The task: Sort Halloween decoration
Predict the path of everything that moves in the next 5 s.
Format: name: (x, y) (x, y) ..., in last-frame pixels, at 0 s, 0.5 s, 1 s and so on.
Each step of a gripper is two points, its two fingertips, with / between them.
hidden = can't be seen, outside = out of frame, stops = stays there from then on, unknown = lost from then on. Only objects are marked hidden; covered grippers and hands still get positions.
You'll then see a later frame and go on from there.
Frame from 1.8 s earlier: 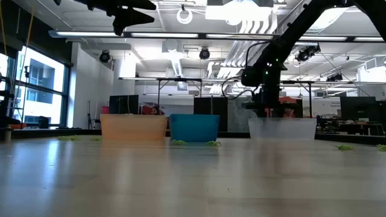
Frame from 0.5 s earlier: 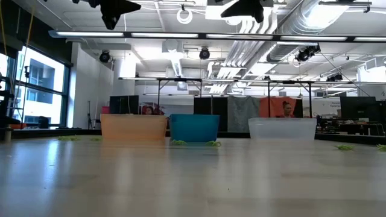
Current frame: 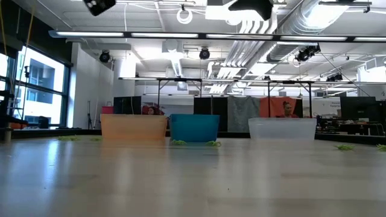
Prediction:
robot's left gripper: outside outside outside outside outside outside outside outside outside (145, 12)/(145, 12) (142, 92)/(142, 92)
robot's right gripper: outside/(229, 10) (244, 4)/(245, 21) (243, 7)/(244, 24) (242, 14)/(244, 31) (244, 12)/(245, 30) (246, 14)/(246, 31) (247, 15)/(247, 32) (245, 19)/(246, 34) outside (220, 6)/(230, 15) (216, 23)/(226, 32)

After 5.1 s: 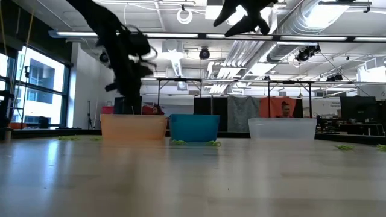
green toy spider: (344, 147) (344, 147) (344, 147) (344, 147) (344, 147) (344, 147) (344, 147) (345, 147) (346, 147) (333, 136) hidden
robot's left gripper: (138, 107)/(138, 107) (131, 138)/(131, 138) (130, 127)/(134, 127) (134, 112)/(141, 110) (134, 64)/(133, 57) (116, 48)/(104, 41) (123, 51)/(124, 47) (142, 44)/(144, 41) (141, 47)/(144, 44) (141, 47)/(144, 45) (154, 34)/(156, 28)
robot's right gripper: (214, 26)/(225, 36) (205, 46)/(216, 54) (206, 45)/(217, 53) (206, 45)/(217, 53) (207, 46)/(216, 52) (210, 51)/(217, 56) (295, 101)/(300, 102) (341, 137)/(358, 135) (338, 149)/(351, 147) (335, 143)/(337, 142) (259, 67)/(259, 67)

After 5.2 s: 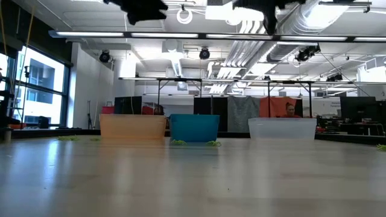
green toy spider: hidden hidden hidden hidden hidden hidden (150, 34) (142, 75) (136, 108) hidden hidden
robot's left gripper: (166, 18)/(167, 10) outside outside outside outside outside (149, 36)/(149, 36) (143, 69)/(143, 69) (135, 114)/(135, 114) (128, 131)/(128, 131) (125, 134)/(125, 134)
robot's right gripper: (233, 7)/(233, 7) outside outside outside outside outside outside/(220, 11) (218, 6)/(223, 19) (221, 17)/(227, 29) (216, 29)/(223, 40) (213, 31)/(220, 43)

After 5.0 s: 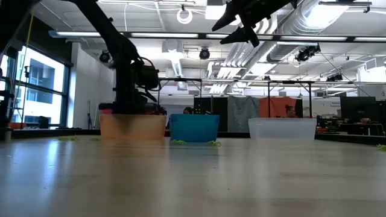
robot's left gripper: (125, 134)/(125, 134) (125, 135)/(126, 135) (121, 128)/(128, 129) (129, 95)/(137, 94) outside outside outside outside outside stops
robot's right gripper: (213, 31)/(220, 43) (212, 30)/(220, 42) (212, 30)/(220, 42) (210, 25)/(217, 38) outside/(205, 1) outside (227, 25)/(227, 42) (219, 80)/(217, 87) (219, 137)/(216, 135) (215, 141)/(213, 139) (215, 146)/(215, 145)

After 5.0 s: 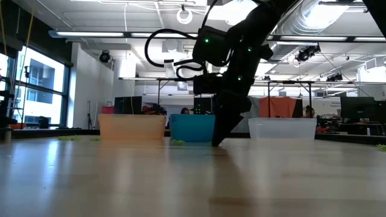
green toy spider: (215, 143) hidden hidden hidden hidden hidden hidden hidden (159, 26) (133, 104) hidden
robot's left gripper: outside outside outside outside outside outside outside outside (157, 26)/(157, 26) (133, 101)/(133, 101) (143, 120)/(143, 120)
robot's right gripper: (215, 146)/(215, 145) (217, 80)/(217, 80) (195, 13)/(195, 13) outside outside outside outside outside outside/(213, 4) (208, 4)/(216, 14) (210, 12)/(219, 22)

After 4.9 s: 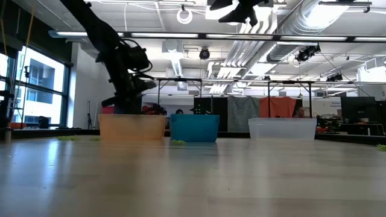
robot's left gripper: (139, 120)/(139, 120) (141, 134)/(141, 134) (143, 128)/(148, 126) (149, 71)/(155, 64) outside outside stops
robot's right gripper: (210, 10)/(219, 21) (211, 13)/(219, 23) (211, 13)/(219, 24) (211, 14)/(219, 23) outside/(210, 10) (276, 73)/(283, 83) outside (379, 145)/outside outside (368, 138)/(372, 138) (384, 137)/outside

